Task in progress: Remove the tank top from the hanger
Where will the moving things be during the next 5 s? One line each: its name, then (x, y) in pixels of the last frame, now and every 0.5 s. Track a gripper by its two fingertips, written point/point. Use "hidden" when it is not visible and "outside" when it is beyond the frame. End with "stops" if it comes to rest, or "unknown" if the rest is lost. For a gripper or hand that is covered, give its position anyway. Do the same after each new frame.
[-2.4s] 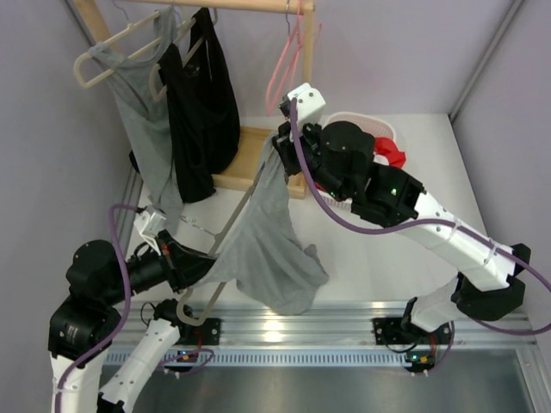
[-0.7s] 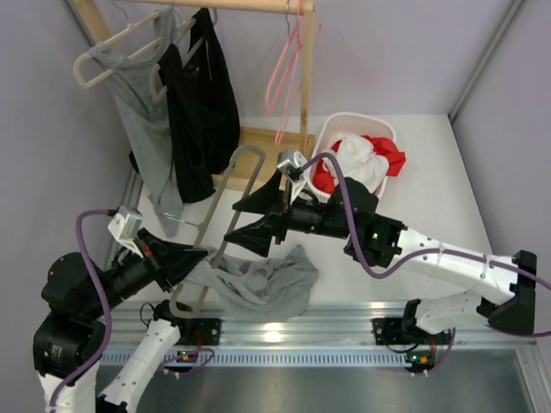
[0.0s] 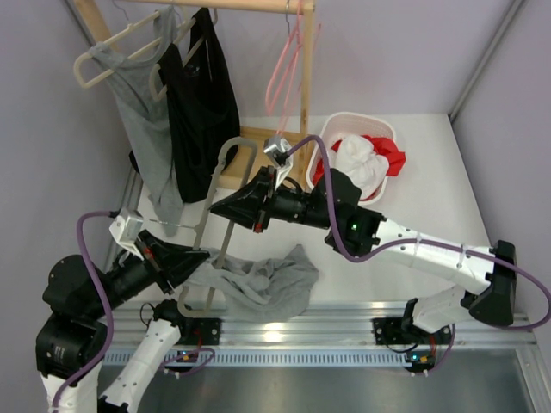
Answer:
robot's left gripper: (208, 251)/(209, 252) (208, 251)/(209, 252) (209, 252)/(210, 253) (212, 252)/(213, 254) (205, 244)/(216, 256) (186, 239)/(201, 253) (194, 241)/(203, 249) (195, 239)/(198, 242) (197, 236)/(203, 242) (186, 239)/(196, 251) (191, 238)/(200, 254)

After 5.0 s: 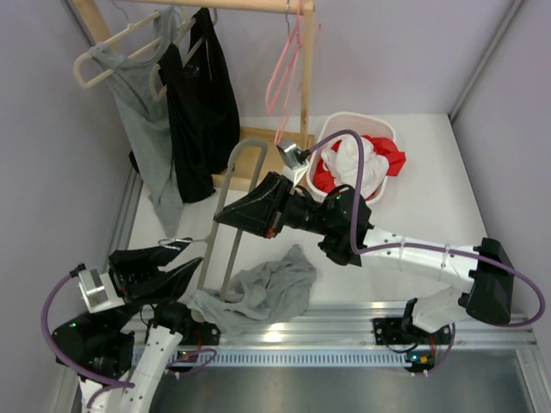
gray tank top: (257, 294) (257, 297) (261, 299) (261, 299) (258, 299) (252, 299) (249, 294) (246, 289) (244, 284) (238, 289) (242, 297)
gray hanger: (225, 229) (223, 239) (228, 247) (228, 249) (226, 246) (225, 240) (222, 222) (219, 201) (215, 181) (214, 169) (211, 160)
robot's left gripper: (190, 238)/(200, 256) (187, 241)/(198, 263) (193, 249)/(202, 274) (199, 253)/(202, 262) (198, 257)/(198, 257) (192, 244)/(192, 244) (195, 228)/(195, 228) (203, 190)/(203, 190) (186, 171)/(186, 171) (186, 163)/(186, 163) (193, 141)/(193, 141)
robot's right gripper: (216, 216)/(216, 216) (213, 224)/(213, 224) (217, 233)/(217, 233) (217, 234)/(217, 234) (215, 233)/(215, 233) (217, 230)/(217, 230) (219, 259)/(213, 231) (230, 275)/(228, 242) (213, 283)/(229, 253) (198, 293)/(198, 293) (219, 308)/(219, 308)

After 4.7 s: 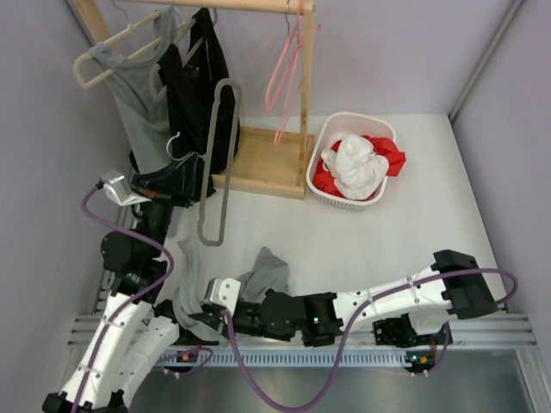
gray tank top: (230, 295) (253, 299) (311, 221) (358, 123) (361, 105) (354, 136) (348, 168) (347, 174) stops
gray hanger: (217, 162) (205, 157) (213, 187) (213, 193) (213, 186) (221, 181) (228, 176) (236, 155) (245, 118) (257, 66) (272, 59)
robot's left gripper: (194, 152)/(194, 152) (178, 145)/(178, 145) (191, 168)/(191, 168) (192, 174)/(192, 174) (193, 167)/(193, 167) (197, 162)/(197, 162) (215, 155)/(215, 155) (227, 122)/(227, 122) (237, 88)/(237, 88) (249, 28)/(249, 28) (263, 17)/(263, 18)
robot's right gripper: (190, 312)/(190, 312) (265, 281)/(265, 281) (336, 156)/(336, 156) (368, 20)/(368, 20) outside (362, 142)/(362, 142) (340, 160)/(345, 162) (347, 145)/(370, 149) (355, 154)/(383, 157) stops

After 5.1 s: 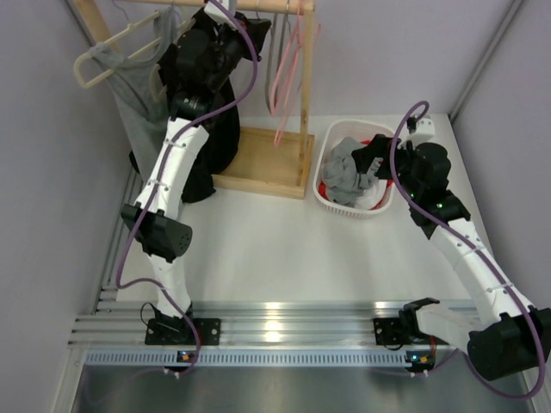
gray hanger: (275, 59) (263, 62) (272, 62) stops
robot's left gripper: (269, 19)/(269, 19) (249, 21)/(275, 31) (147, 11)/(188, 15) (165, 27)/(200, 30) (154, 21)/(191, 26) (141, 4)/(183, 11) (153, 11)/(191, 20) (160, 12)/(189, 19) (171, 15)/(184, 18) (183, 17)/(183, 17) (185, 15)/(185, 15)
robot's right gripper: (355, 151)/(382, 153) (352, 152)/(378, 155) (350, 153)/(376, 155) (348, 155)/(373, 156) (341, 160)/(366, 160) (340, 159)/(364, 159) (338, 154)/(362, 155) (338, 155)/(361, 155) stops

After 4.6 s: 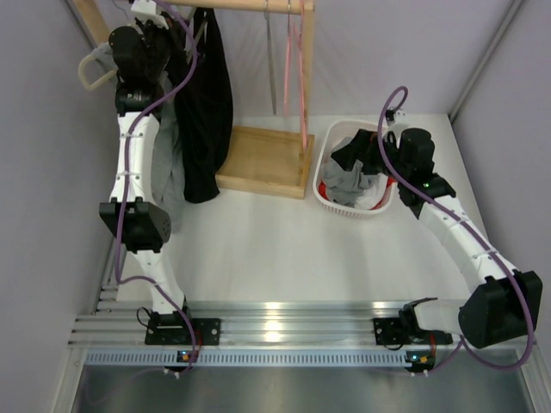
black tank top: (201, 110) (203, 118) (205, 127) (207, 145) (212, 187) (217, 199) (222, 203) (234, 208) (247, 205) (255, 208) (251, 213)
gray hanger: (186, 50) (189, 68) (192, 86) (198, 117) (208, 176) (218, 193) (220, 197) (225, 204) (235, 208) (243, 209) (245, 200)
robot's left gripper: (185, 16)/(185, 16) (184, 14)/(184, 14) (185, 43)/(185, 43) (185, 104)/(185, 104) (200, 167)/(200, 167) (212, 181)/(212, 181) (213, 182)/(213, 182) (222, 192)/(222, 192) (233, 199)/(233, 199) (240, 210)/(240, 210) (233, 202)/(233, 202)
robot's right gripper: (334, 154)/(357, 155) (336, 156)/(358, 157) (335, 161)/(356, 161) (327, 171)/(347, 162) (296, 197)/(310, 170) (259, 188)/(271, 159) (267, 178)/(267, 178) (286, 138)/(286, 138) (302, 128)/(302, 128) (327, 120)/(327, 120) (337, 177)/(337, 177)

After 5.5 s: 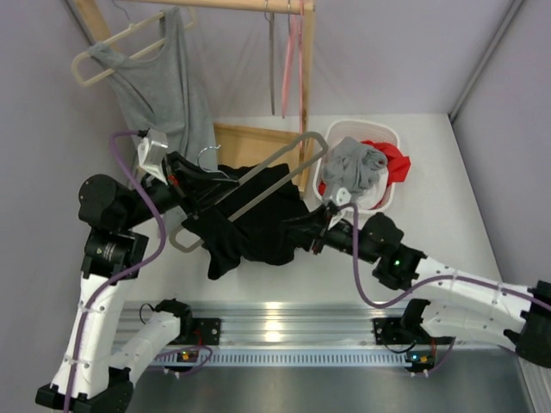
black tank top: (247, 219) (245, 230) (243, 233) (243, 235) (276, 214) (342, 160) (377, 133) (389, 119) (382, 136) (372, 166) (366, 169)
gray hanger: (247, 191) (245, 189) (246, 181) (232, 165) (218, 166) (218, 171) (216, 175) (216, 176) (216, 177) (214, 180) (215, 183)
robot's left gripper: (238, 181)/(238, 181) (228, 183)/(228, 183) (225, 181)/(225, 181) (208, 165)/(208, 165) (192, 172)/(192, 172) (197, 176)/(197, 177) (195, 180)/(195, 180) (198, 178)/(198, 178) (199, 179)/(199, 179) (196, 183)/(196, 183) (198, 186)/(198, 186)
robot's right gripper: (280, 227)/(283, 222) (234, 252)/(246, 222) (214, 242)/(214, 242) (211, 280)/(211, 280) (306, 206)/(306, 206) (369, 68)/(369, 68) outside outside (409, 75)/(409, 75) (373, 150)/(373, 150) (334, 161)/(334, 161)

